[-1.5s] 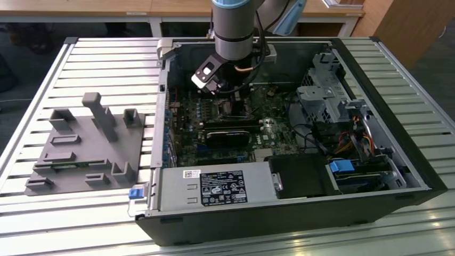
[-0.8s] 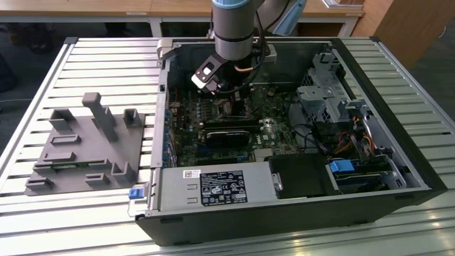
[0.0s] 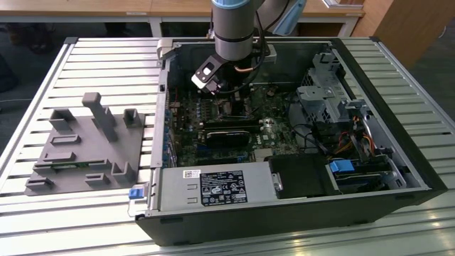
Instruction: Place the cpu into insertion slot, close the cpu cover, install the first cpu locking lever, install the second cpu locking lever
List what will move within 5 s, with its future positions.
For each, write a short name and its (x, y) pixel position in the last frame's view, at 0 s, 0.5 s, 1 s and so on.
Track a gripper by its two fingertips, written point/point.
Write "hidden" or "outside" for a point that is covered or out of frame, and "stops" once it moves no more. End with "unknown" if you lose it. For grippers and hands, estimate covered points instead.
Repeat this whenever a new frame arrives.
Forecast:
gripper: (236, 121)/(233, 106) (236, 121)/(233, 106) (236, 119)/(233, 104) (236, 117)/(233, 102) (235, 114)/(234, 104) (235, 111)/(235, 107) (235, 109)/(235, 109) stops

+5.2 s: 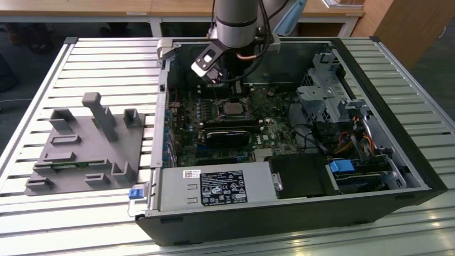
gripper: (235, 107)/(235, 107) (235, 106)/(235, 106) (235, 105)/(235, 104) (236, 100)/(236, 100) (236, 97)/(236, 97) (236, 98)/(236, 98) (237, 101)/(237, 100) (242, 100)/(242, 100) stops

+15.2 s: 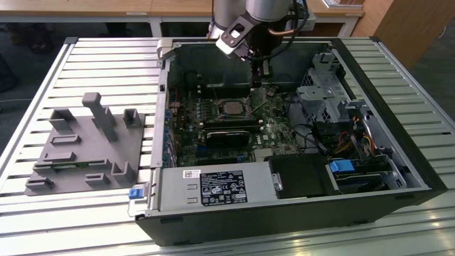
gripper: (256, 93)/(256, 93) (257, 93)/(257, 93) (259, 93)/(259, 93) (261, 93)/(261, 93) (262, 93)/(262, 93) (264, 93)/(264, 93) (266, 94)/(266, 94) (268, 95)/(267, 95) stops

